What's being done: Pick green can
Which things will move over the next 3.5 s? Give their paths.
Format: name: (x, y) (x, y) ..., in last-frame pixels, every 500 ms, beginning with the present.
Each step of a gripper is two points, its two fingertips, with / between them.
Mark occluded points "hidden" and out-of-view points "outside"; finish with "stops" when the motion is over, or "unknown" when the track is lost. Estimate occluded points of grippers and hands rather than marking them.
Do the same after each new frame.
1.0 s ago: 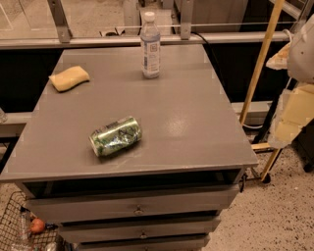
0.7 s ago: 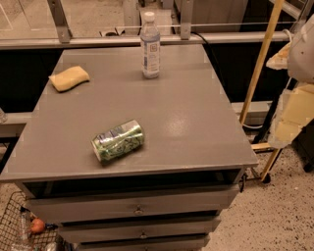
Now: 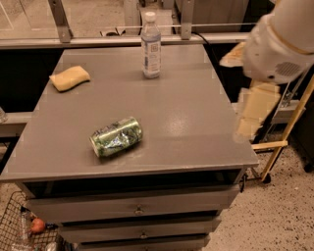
green can: (117, 137) (117, 138) (117, 138) (117, 138) (117, 138) (117, 139) (113, 133) (109, 126)
robot gripper: (239, 141)/(221, 64) (201, 147)/(164, 74) (163, 153)/(106, 85) (144, 158)/(81, 101) (133, 159)/(71, 111) (128, 156)/(79, 116) (121, 149)/(89, 121) (116, 142)/(94, 123)

